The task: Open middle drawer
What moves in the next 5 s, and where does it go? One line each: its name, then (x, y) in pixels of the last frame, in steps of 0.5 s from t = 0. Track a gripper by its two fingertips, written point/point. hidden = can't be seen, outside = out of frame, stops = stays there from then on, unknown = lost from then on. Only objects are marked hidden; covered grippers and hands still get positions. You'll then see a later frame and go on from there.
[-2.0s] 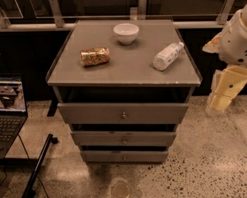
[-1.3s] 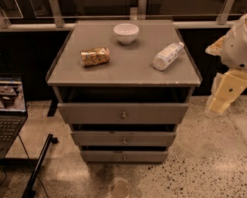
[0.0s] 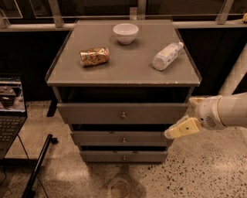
robot gripper: (166, 135)/(189, 100) (168, 125)/(183, 105) (173, 116)/(176, 111) (169, 123)/(171, 120) (159, 139)/(161, 136) (156, 139)/(157, 136) (157, 138)/(158, 136) (157, 137)/(158, 135) (156, 135)/(157, 133) (155, 133)/(157, 132) (155, 132)/(156, 130)

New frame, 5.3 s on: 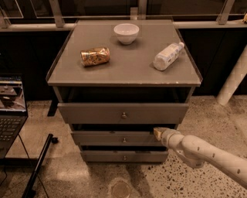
grey wooden drawer with knob: (124, 135) (124, 135) (124, 135) (124, 135) (124, 135) (124, 135) (124, 136) (124, 138) (124, 138) (124, 140) (124, 141)
robot gripper: (154, 130)/(155, 128) (155, 131)/(156, 129) (156, 130)/(157, 128) (157, 129)/(159, 127) (157, 129)/(158, 127) (156, 130)/(157, 128) (156, 131)/(157, 129) (155, 133)/(156, 131) (155, 134)/(156, 132) (158, 137)/(159, 135) (161, 141)/(162, 139)

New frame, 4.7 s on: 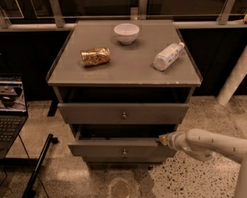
grey wooden drawer with knob: (124, 140) (124, 142) (124, 144) (124, 144) (124, 144) (124, 145) (124, 146) (124, 148) (124, 150) stops
robot gripper: (159, 138)/(160, 137) (162, 142)/(163, 140) (164, 146)/(165, 144) (158, 141)/(159, 139) (159, 144)/(159, 142) (159, 146)/(160, 144) (160, 148)/(161, 146) (162, 152)/(163, 150) (162, 157)/(163, 154) (161, 158)/(162, 156) (160, 157)/(161, 155)

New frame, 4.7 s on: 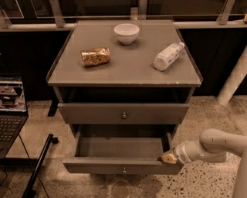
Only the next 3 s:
robot gripper: (161, 158)/(162, 156) (160, 156)/(161, 154) (160, 156)/(161, 154) (159, 156)/(160, 154) (159, 155)/(160, 154) (155, 160)/(165, 148) (153, 165)/(166, 146)

